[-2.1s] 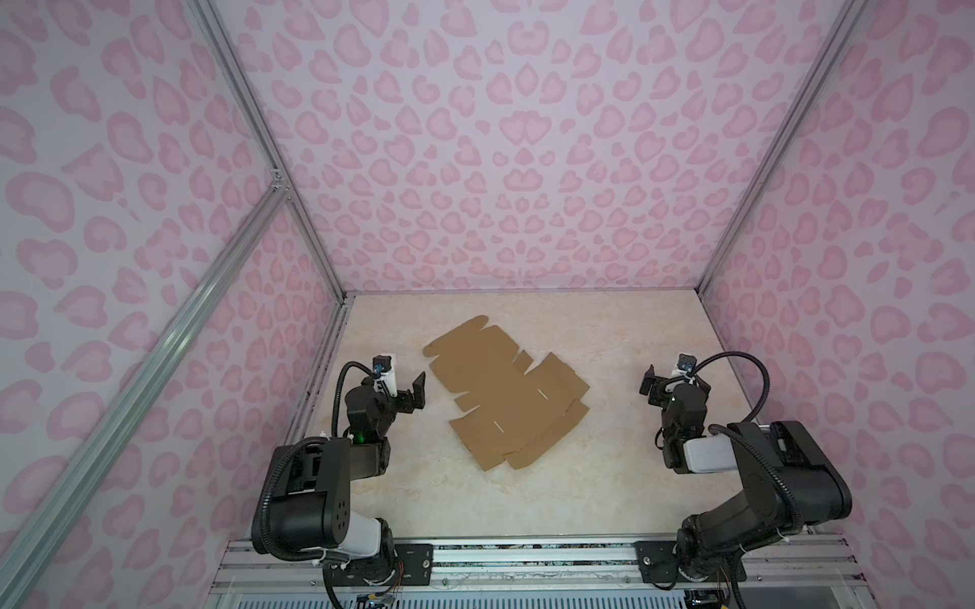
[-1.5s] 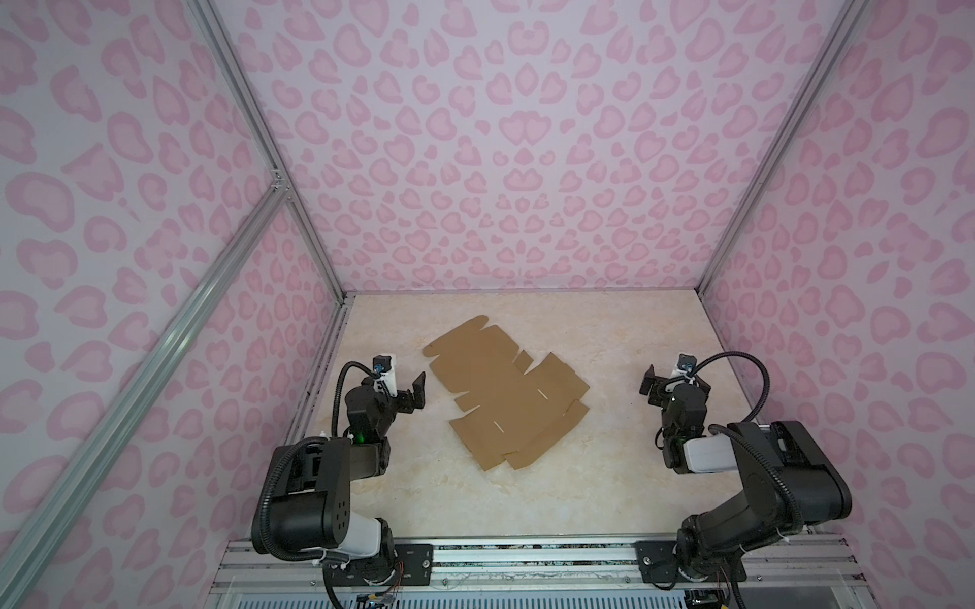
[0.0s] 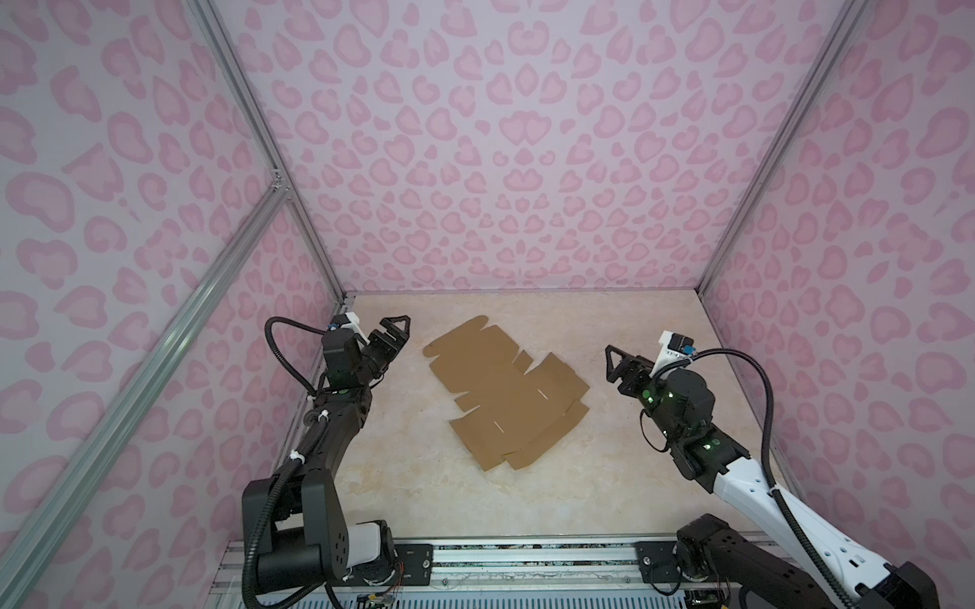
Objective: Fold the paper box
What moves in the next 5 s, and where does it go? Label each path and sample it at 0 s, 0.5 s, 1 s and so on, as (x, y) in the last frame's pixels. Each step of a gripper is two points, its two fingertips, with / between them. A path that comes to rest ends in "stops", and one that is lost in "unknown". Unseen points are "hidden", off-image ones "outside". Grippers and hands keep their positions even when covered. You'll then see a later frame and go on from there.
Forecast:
brown cardboard box blank: (504, 393) (504, 392) (503, 391) (503, 390) (501, 389) (496, 384) (501, 381) (512, 388) (516, 410) (513, 425) (513, 430)
robot's left gripper: (392, 342)/(408, 318) (383, 378)/(408, 352) (382, 384)/(411, 360) (384, 385)/(412, 361) (384, 383)/(413, 359) (379, 347)/(402, 321) (396, 265)/(429, 261) (442, 286)/(473, 309) (462, 304)/(484, 332) (474, 328)/(489, 354) (482, 339)/(489, 351)
robot's right gripper: (608, 348)/(634, 358) (566, 421)/(585, 433) (556, 428)/(566, 438) (561, 420)/(567, 426) (556, 417)/(560, 420) (558, 387)/(558, 387) (563, 362)/(564, 362) (562, 338)/(562, 338) (551, 361)/(551, 361) (544, 367)/(545, 367) (544, 369)/(544, 369)

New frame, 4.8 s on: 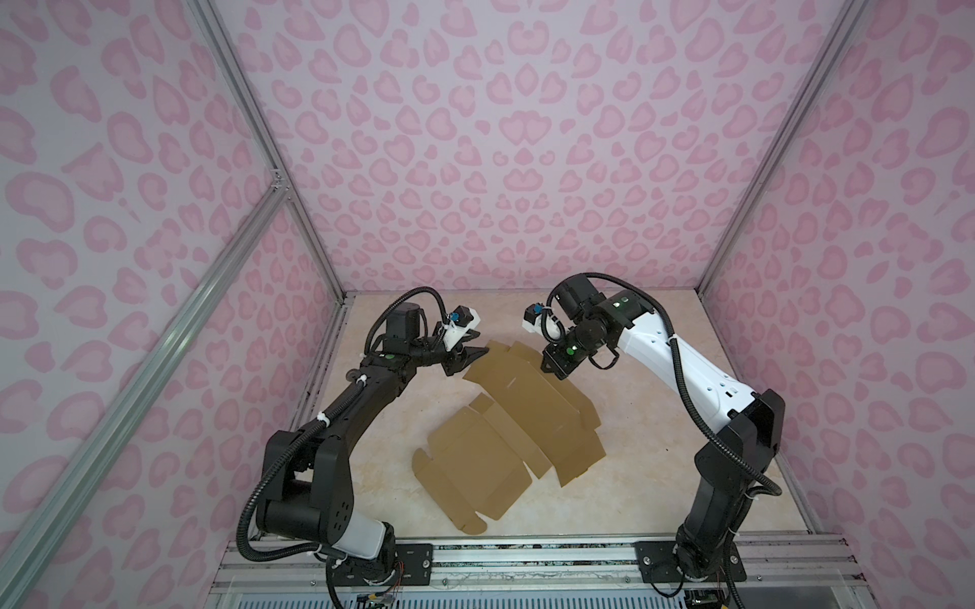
brown cardboard box blank: (512, 431) (515, 429) (515, 428) (511, 412) (518, 359) (540, 336) (572, 353) (577, 367) (582, 381) (585, 390) (587, 391)
robot's left gripper: (480, 335)/(488, 350) (486, 344)/(490, 352) (490, 350)/(490, 351) (486, 343)/(487, 344) (465, 312)/(466, 312) (479, 327)/(480, 327) (510, 344)/(512, 345) (519, 357)/(520, 358) stops
robot's right gripper: (543, 370)/(544, 369) (543, 369)/(544, 368) (544, 367)/(544, 367) (544, 361)/(554, 352) (594, 309)/(629, 312) (577, 294)/(591, 320) (576, 294)/(587, 322) (583, 297)/(593, 321) (587, 304)/(595, 324) (588, 312)/(593, 324) (590, 325)/(593, 331)

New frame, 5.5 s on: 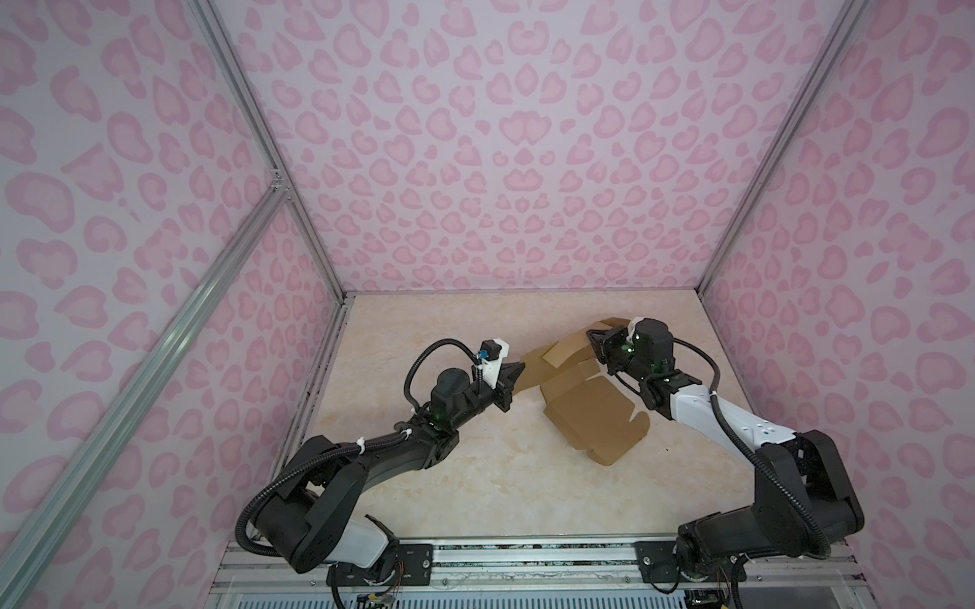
brown cardboard box blank: (588, 391) (593, 394) (600, 394) (601, 394) (603, 394) (606, 392) (606, 392) (605, 394) stops
robot's left gripper: (524, 365)/(525, 365) (520, 368)/(522, 369) (494, 369)/(521, 383) (489, 377)/(515, 388) (503, 354)/(529, 373) (491, 347)/(510, 370) (518, 361)/(532, 389) (531, 369)/(543, 398) (537, 370)/(549, 397) (547, 377)/(558, 403) (549, 386)/(560, 406)
robot's right gripper: (589, 332)/(589, 334) (592, 338)/(592, 338) (598, 346)/(598, 346) (602, 348)/(602, 348) (601, 345)/(602, 346) (597, 342)/(597, 342) (592, 343)/(592, 344) stops

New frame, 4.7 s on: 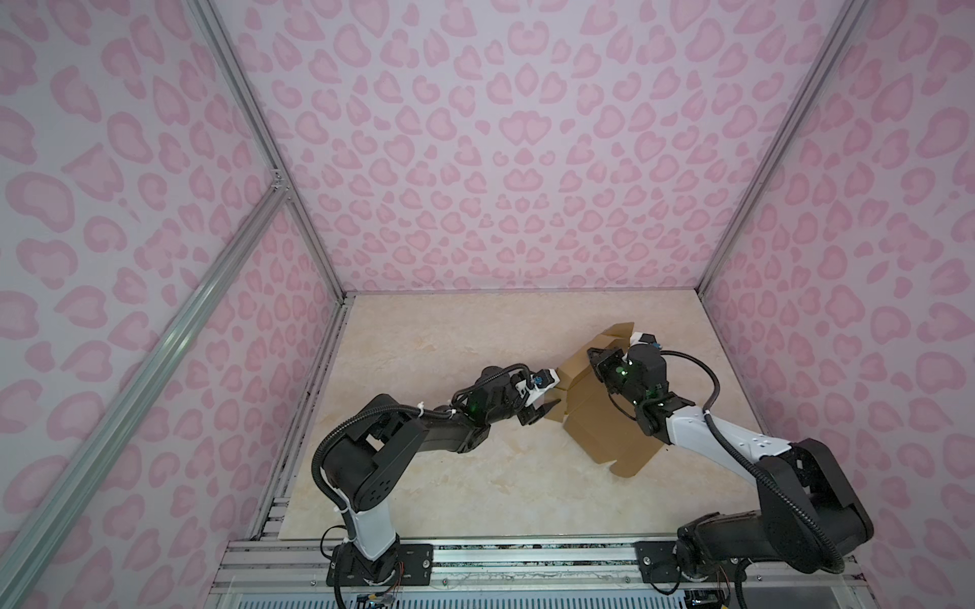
brown cardboard box blank: (608, 400) (609, 400) (617, 404) (625, 408) (627, 409) (630, 412) (629, 416) (624, 420) (620, 424) (616, 426) (611, 424)
robot's left gripper: (548, 378)/(560, 401) (551, 388)/(562, 407) (558, 397)/(568, 414) (560, 396)/(571, 410) (564, 395)/(575, 408) (569, 399)/(580, 411) (568, 396)/(580, 406) (568, 394)/(582, 403) (570, 395)/(585, 406) (566, 394)/(580, 403) (564, 394)/(574, 400)
robot's right gripper: (589, 350)/(589, 350) (591, 350)/(591, 351) (592, 354)/(592, 354) (592, 357)/(592, 357) (595, 358)/(595, 358) (593, 362)/(594, 362) (597, 363)/(597, 363) (606, 368)/(606, 368) stops

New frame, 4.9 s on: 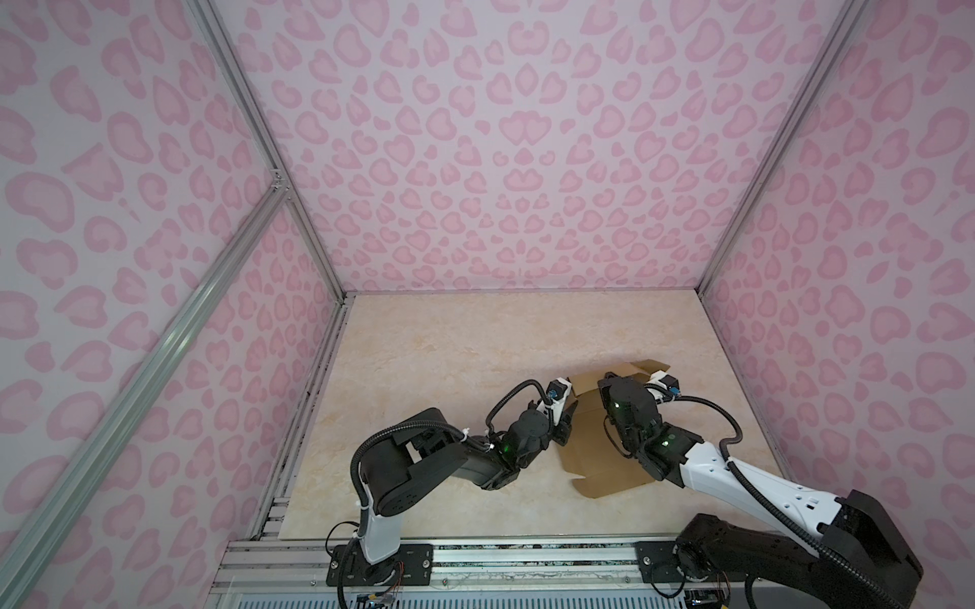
brown cardboard box blank: (612, 425) (608, 423) (602, 427) (597, 431) (591, 435) (585, 437) (573, 440) (566, 442) (563, 442) stops
robot's left gripper: (565, 394)/(577, 402) (563, 393)/(570, 397) (560, 389)/(567, 393) (558, 389)/(561, 390) (554, 387)/(557, 388) (549, 388)/(551, 389) (540, 391)/(542, 392) (530, 396)/(533, 397) (525, 396)/(527, 397) stops
robot's right gripper: (608, 375)/(608, 375) (606, 374)/(606, 375) (603, 373)/(603, 374) (597, 373)/(599, 378) (592, 365)/(597, 377) (587, 372)/(594, 386) (577, 349)/(585, 360) (532, 357)/(541, 364) (531, 368)/(540, 374) stops

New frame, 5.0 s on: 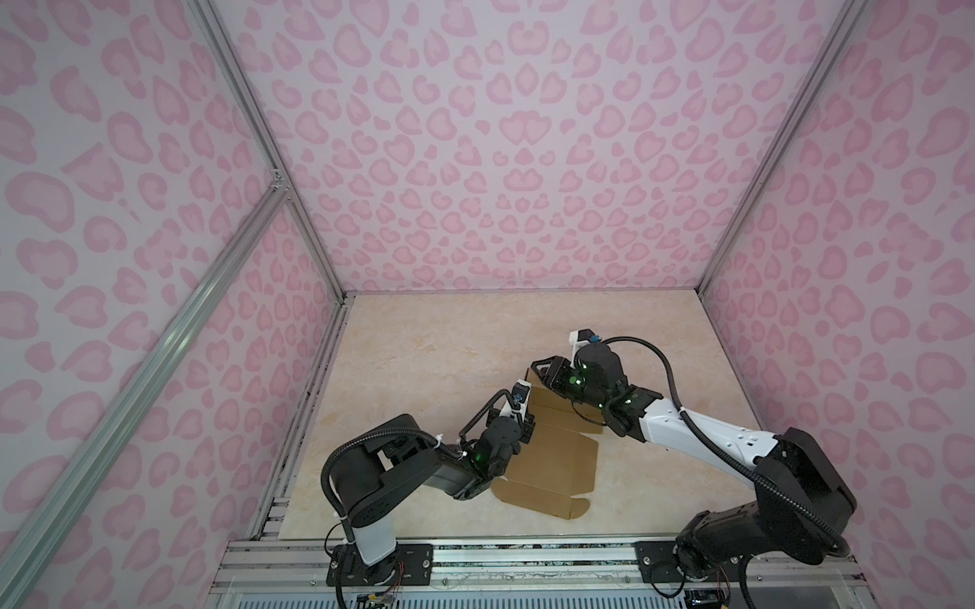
robot's right gripper: (533, 365)/(541, 371) (534, 365)/(542, 370) (534, 365)/(541, 371) (549, 351)/(560, 357) (543, 357)/(557, 361) (524, 372)/(536, 374) stops

